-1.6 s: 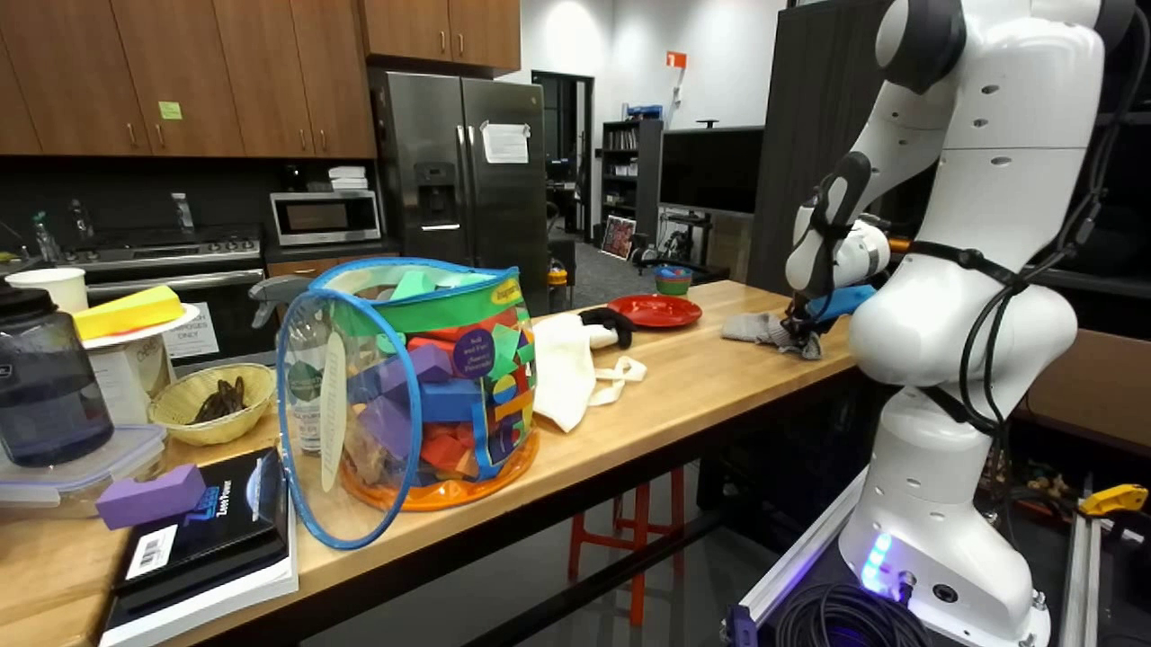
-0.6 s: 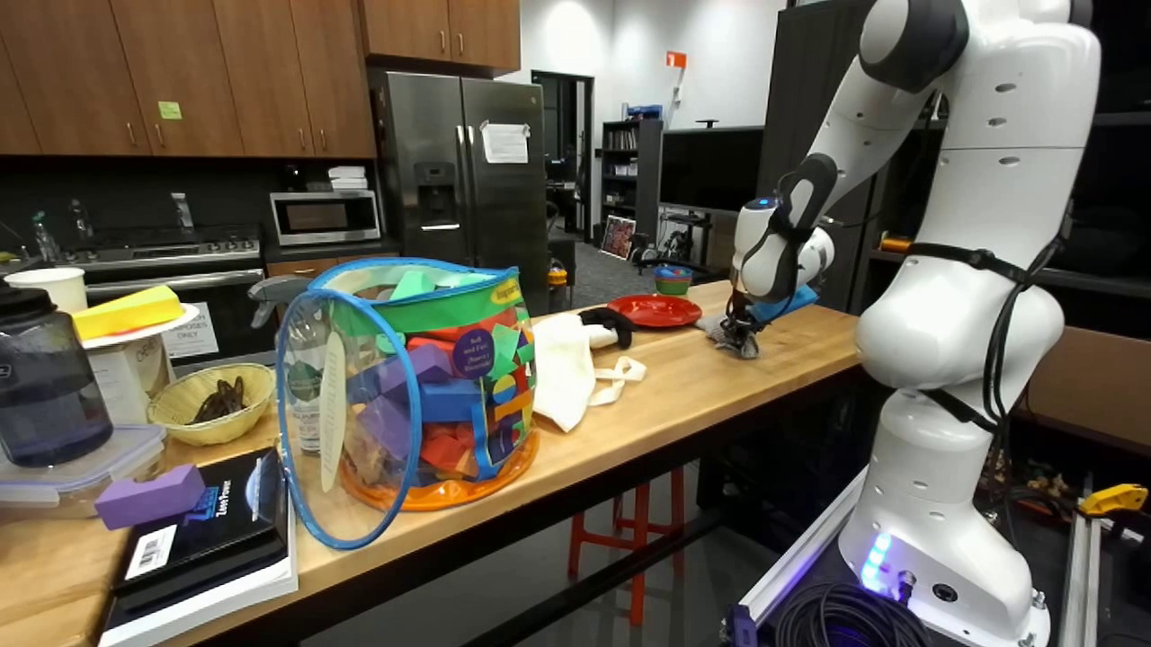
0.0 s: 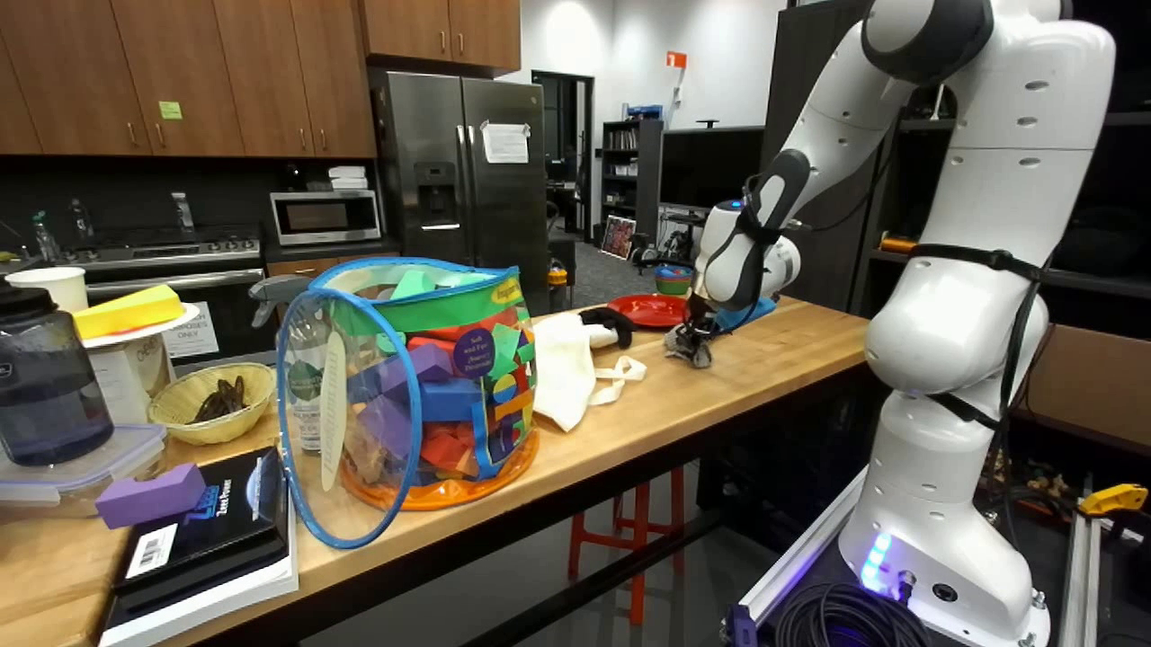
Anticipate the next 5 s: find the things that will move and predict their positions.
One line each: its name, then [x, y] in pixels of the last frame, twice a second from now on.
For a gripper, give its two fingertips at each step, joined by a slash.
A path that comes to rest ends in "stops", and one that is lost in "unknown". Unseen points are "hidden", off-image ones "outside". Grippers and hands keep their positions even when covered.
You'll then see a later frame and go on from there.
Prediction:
grey cloth: [687, 345] [682, 344] [676, 344] [678, 341] [692, 333] [706, 333] [713, 334] [707, 335] [691, 336] [676, 338] [679, 332]
gripper: [695, 356]/[691, 359] [652, 366]/[648, 367] [677, 369]/[674, 370] [697, 360]/[693, 361] [723, 346]/[718, 347] [749, 340]/[744, 342] [758, 341]/[753, 343] [743, 343]/[738, 344] [712, 350]/[707, 351] stops

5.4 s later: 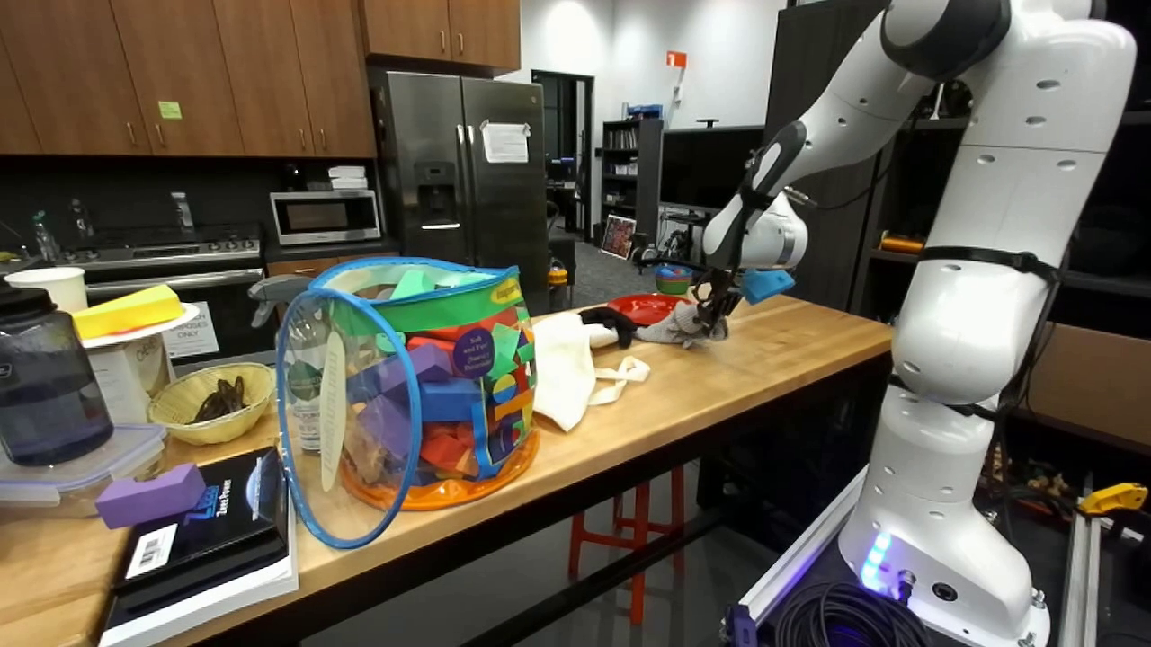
grey cloth: [682, 325] [705, 310] [742, 305] [764, 295] [753, 279] [709, 278] [654, 271] [598, 262] [612, 259] [679, 261] [749, 274]
gripper: [711, 334]/[707, 335] [734, 302]/[730, 304] [781, 288]/[776, 289] [793, 277]/[788, 278] [778, 256]/[773, 257] [727, 254]/[723, 256] [671, 250]/[667, 251] [616, 234]/[613, 236] [613, 231]/[609, 233] [699, 236]/[694, 237] [771, 246]/[766, 248]

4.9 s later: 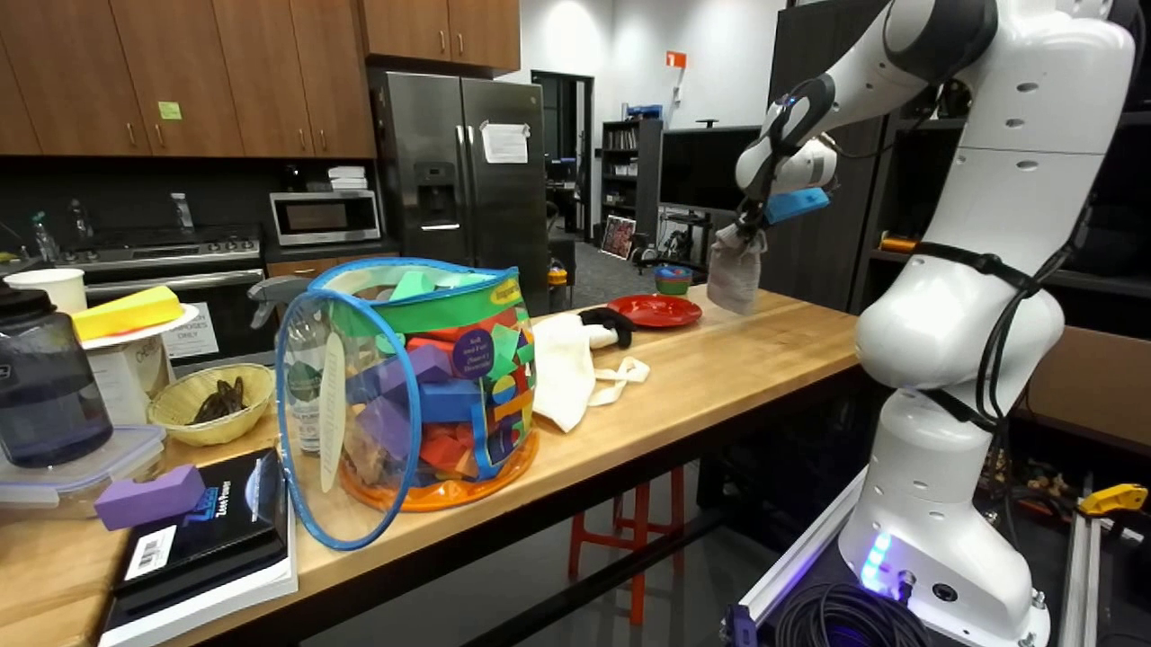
grey cloth: [736, 270] [784, 285] [789, 323] [758, 336] [680, 323] [653, 300] [673, 290] [693, 287] [704, 297] [716, 307] [723, 313]
gripper: [755, 243]/[750, 244] [804, 256]/[799, 258] [821, 311]/[816, 313] [763, 337]/[759, 339] [690, 313]/[686, 315] [664, 271]/[660, 274] [681, 259]/[677, 261] [719, 251]/[714, 253] [741, 248]/[736, 249] stops

